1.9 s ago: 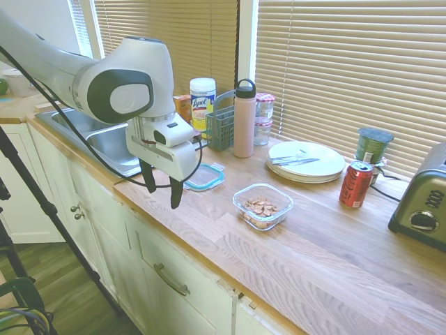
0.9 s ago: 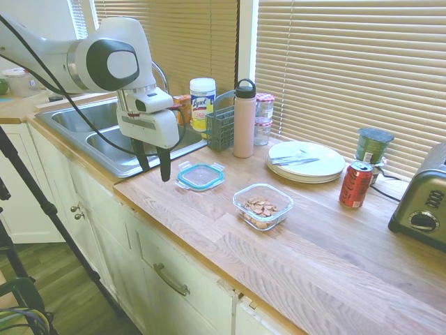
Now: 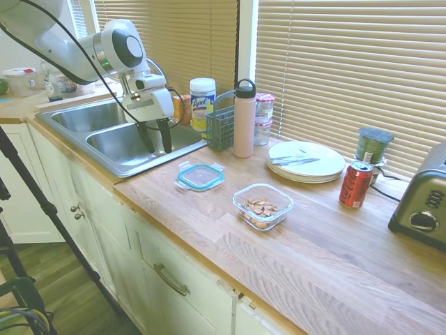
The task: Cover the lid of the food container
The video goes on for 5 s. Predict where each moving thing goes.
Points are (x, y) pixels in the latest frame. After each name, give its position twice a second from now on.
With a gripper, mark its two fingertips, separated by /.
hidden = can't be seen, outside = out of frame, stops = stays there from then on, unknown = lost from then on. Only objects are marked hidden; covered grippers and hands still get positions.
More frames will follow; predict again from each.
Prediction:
gripper: (169, 151)/(154, 151) (173, 154)/(158, 155) (177, 159)/(162, 160) (181, 163)/(166, 164) (185, 164)/(171, 165) (191, 163)/(176, 164) (196, 165)/(181, 166) (199, 166)/(186, 168) (198, 168)/(187, 169) (192, 169)/(191, 169) (192, 167)/(192, 167)

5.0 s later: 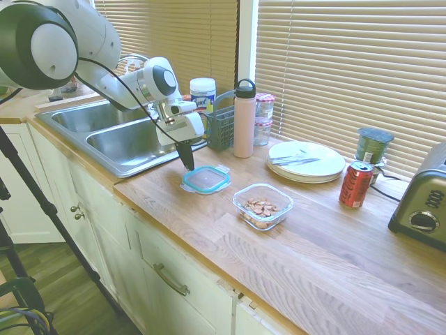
clear lid with teal rim: (206, 179) (209, 170) (211, 163) (214, 155) (218, 150) (226, 155) (229, 157) (234, 161) (239, 168) (245, 174) (251, 182)
gripper: (192, 167)/(192, 167) (193, 148)/(193, 148) (205, 139)/(205, 139) (208, 131)/(208, 131) (215, 122)/(215, 122) (221, 127)/(221, 127) (227, 132)/(227, 132) (235, 136)/(235, 136) (239, 142)/(239, 142) (250, 155)/(250, 155) (260, 169)/(260, 169)

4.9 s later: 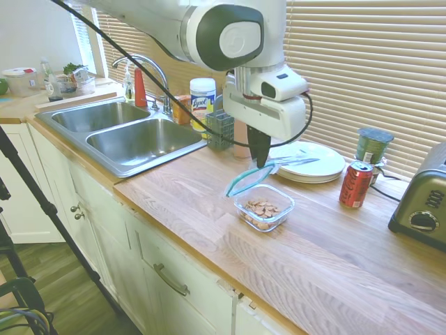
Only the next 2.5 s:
clear lid with teal rim: (250, 179) (254, 188) (257, 198) (265, 198) stops
gripper: (260, 164)/(260, 164) (269, 186)/(269, 186) (280, 205)/(280, 205) (290, 209)/(290, 209) (289, 213)/(289, 213) (292, 210)/(288, 206)

